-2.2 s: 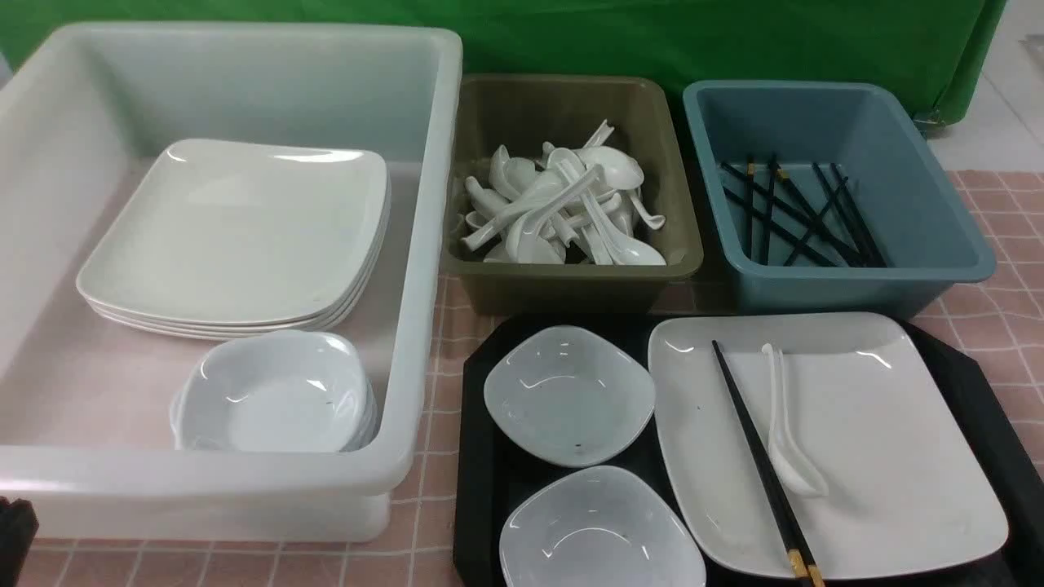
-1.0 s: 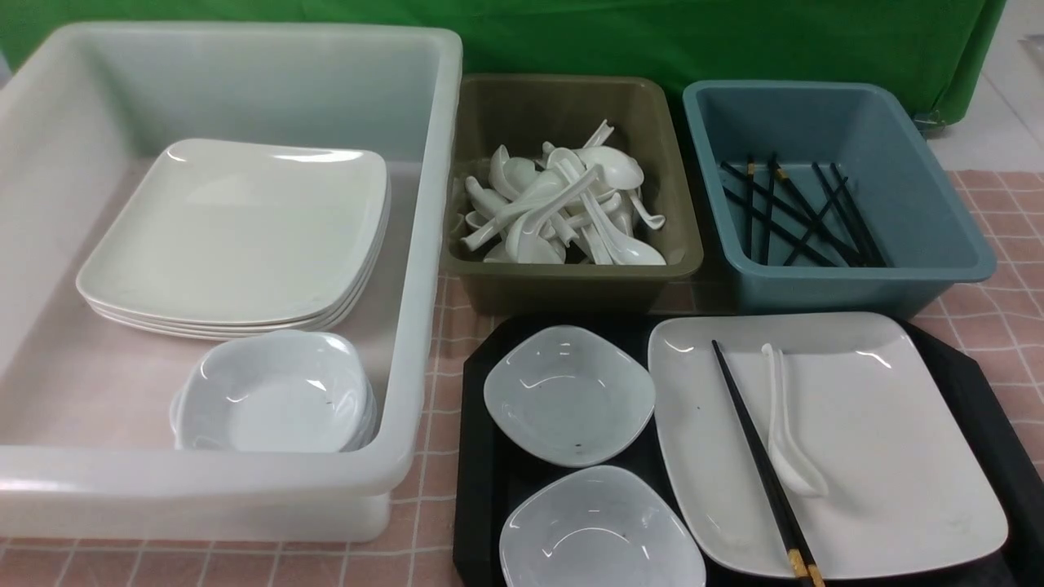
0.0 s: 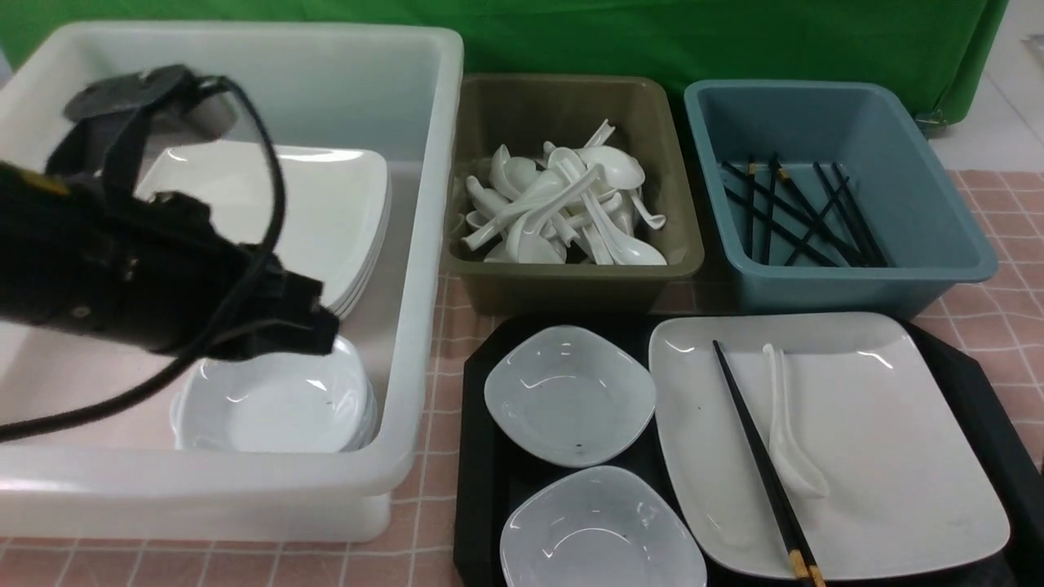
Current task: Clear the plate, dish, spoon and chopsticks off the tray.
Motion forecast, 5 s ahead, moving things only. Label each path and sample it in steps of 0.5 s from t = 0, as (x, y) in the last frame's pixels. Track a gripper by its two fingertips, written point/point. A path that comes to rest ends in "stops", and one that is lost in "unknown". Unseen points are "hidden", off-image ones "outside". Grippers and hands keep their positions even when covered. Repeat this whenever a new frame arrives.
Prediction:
white ceramic spoon: (789, 429) (789, 429) (789, 429) (776, 414) (706, 341) (636, 269) (580, 210) stops
black chopsticks with gold bands: (772, 476) (772, 476) (772, 476) (772, 476) (772, 476) (772, 476) (772, 476) (772, 476) (772, 476) (790, 399) (822, 269)
robot's left gripper: (323, 331)/(323, 331) (646, 304)/(646, 304) (678, 352)/(678, 352) (665, 354)/(665, 354) (612, 273)/(614, 274) (488, 78)/(489, 78) (483, 129)/(485, 129) (610, 326)/(611, 327) (675, 436)/(676, 437) (675, 435)/(676, 436) (709, 316)/(710, 317)
robot's right gripper: outside (854, 345)/(908, 346) (771, 368)/(830, 370) (771, 379)/(785, 378) (764, 280)/(775, 279) (618, 77)/(627, 78) (565, 116)/(606, 117) (831, 291)/(856, 285) (768, 504)/(822, 488) (779, 522)/(798, 517) (821, 395)/(841, 387)

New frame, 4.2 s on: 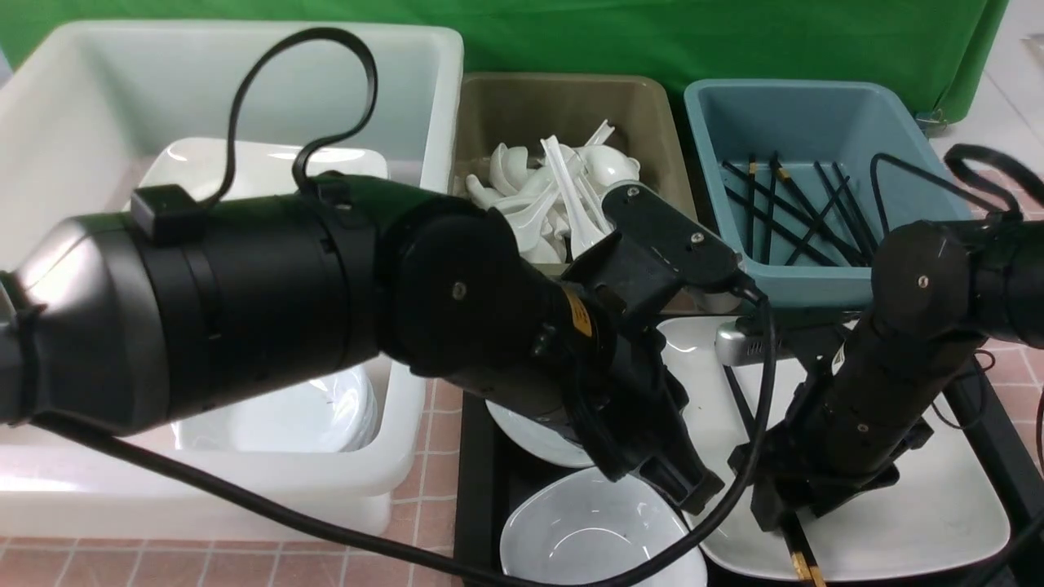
black chopsticks with gold bands: (772, 476) (803, 347) (834, 218) (856, 125) (836, 182) (824, 215) stops
small white dish: (602, 540) (602, 540) (602, 540) (602, 540) (602, 540) (602, 540) (602, 540) (604, 543) (608, 550) (594, 534) (570, 338)
robot's left gripper: (676, 433)/(677, 434) (674, 437)/(675, 438) (754, 155)/(755, 156) (766, 136)/(767, 137) (753, 167)/(755, 167) (590, 394)/(591, 395) (547, 475)/(579, 513) (540, 475)/(587, 534) (544, 518)/(577, 557) (545, 512)/(553, 520) (548, 306)/(550, 307)
robot's right gripper: (756, 514)/(809, 501) (804, 543)/(824, 536) (838, 220)/(860, 215) (822, 130)/(841, 128) (801, 179)/(845, 175) (945, 189)/(949, 188) (1012, 489)/(1015, 486) (1041, 493)/outside (1042, 481)/outside (1042, 461)/outside (1009, 386)/(1011, 381)

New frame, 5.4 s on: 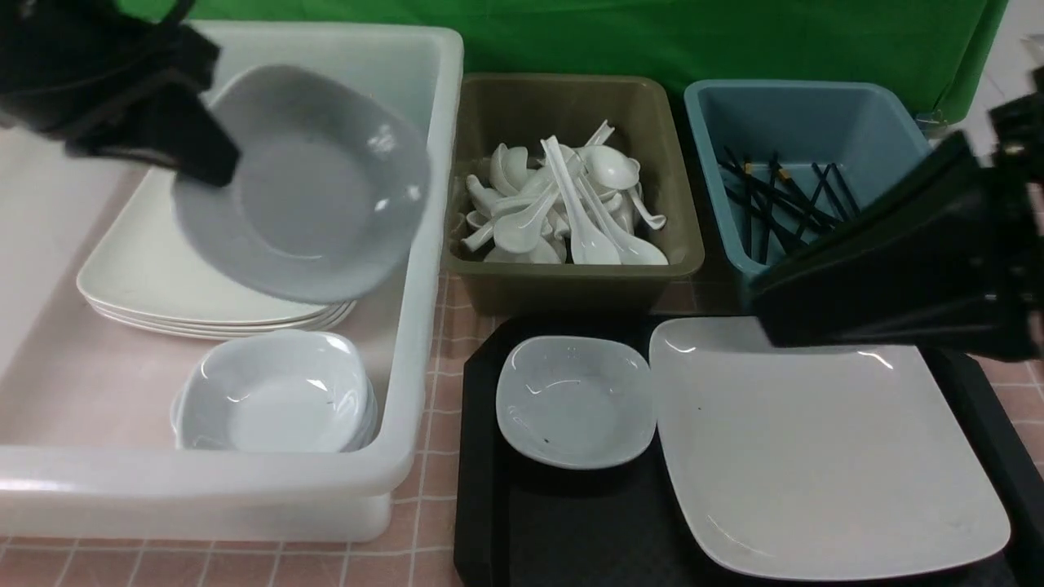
small white dish: (302, 184) (240, 377) (274, 390) stops
small white dish: (576, 401) (576, 401) (576, 401) (576, 401) (576, 401) (575, 393) (440, 244) (307, 214) (271, 361) (273, 386) (266, 385)
robot's left gripper: (218, 167)/(220, 167) (167, 373)/(174, 370) (100, 298)/(162, 291) (632, 344)/(635, 347) (590, 423)/(620, 482) (610, 441)/(618, 454) (636, 215)/(639, 218) (290, 191)/(294, 193) (308, 328)/(313, 330) (280, 283)/(349, 308) (673, 277)/(677, 278)
robot's right gripper: (769, 304)/(771, 299) (523, 350)/(526, 345) (725, 289)/(728, 284) (1022, 390)/(1026, 387) outside outside (943, 350)/(946, 345) (605, 270)/(608, 266) (544, 251)/(548, 247) (617, 225)/(620, 221) outside

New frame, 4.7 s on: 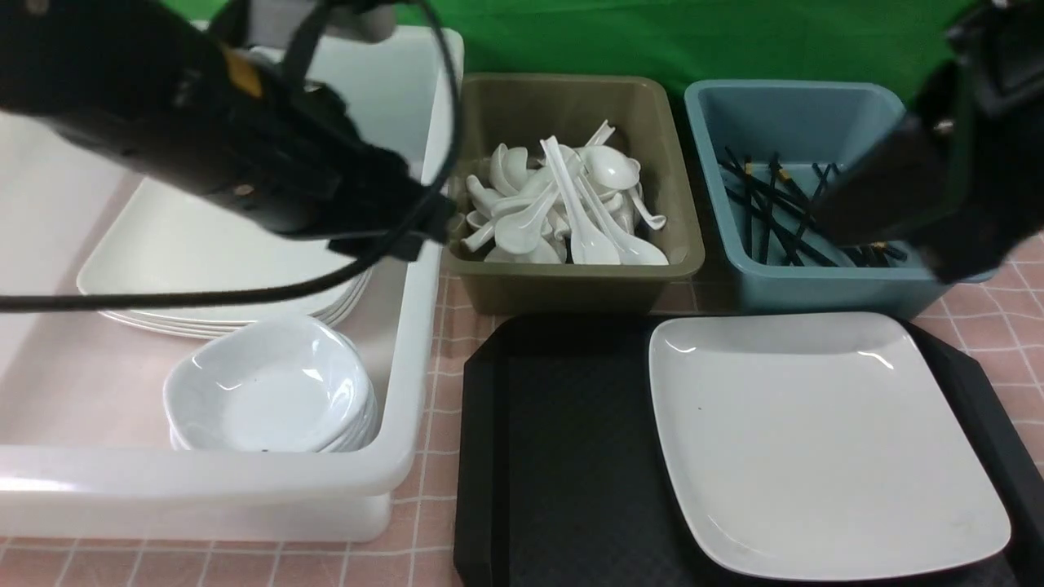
large white square plate: (822, 444) (822, 444) (822, 444) (830, 454) (769, 410) (604, 280) (438, 151) (183, 57) (168, 142) (199, 192) (238, 227)
robot's left gripper: (371, 233)/(407, 244) (679, 297)/(704, 304) (647, 347)/(702, 365) (664, 349)/(695, 359) (678, 325)/(687, 328) (689, 163)/(693, 165) outside outside outside (18, 167)/(21, 163) (35, 266)/(82, 225)
robot's right gripper: (806, 211)/(809, 207) outside outside outside outside outside outside (732, 80)/(735, 77) (507, 43)/(510, 40) (508, 68)/(512, 65) (508, 68)/(512, 66)

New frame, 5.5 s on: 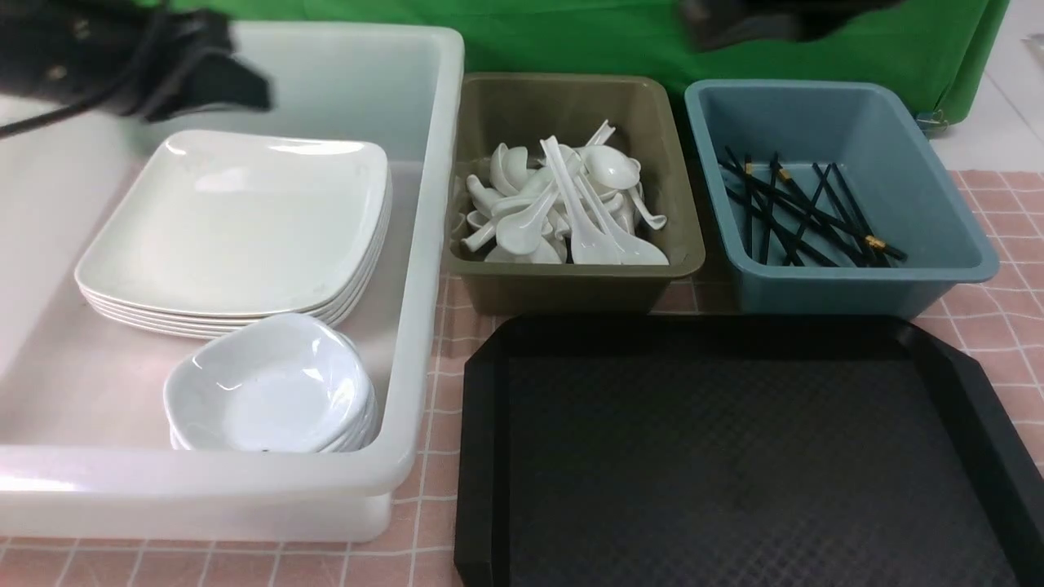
robot's left gripper: (262, 93)/(267, 91) (403, 192)/(403, 192) (189, 460)/(189, 460) (178, 473)/(180, 474) (175, 469)/(177, 470) (34, 473)/(36, 474) (33, 519)/(36, 520) stops
robot's right gripper: (699, 12)/(704, 9) outside outside outside outside outside outside outside outside outside outside

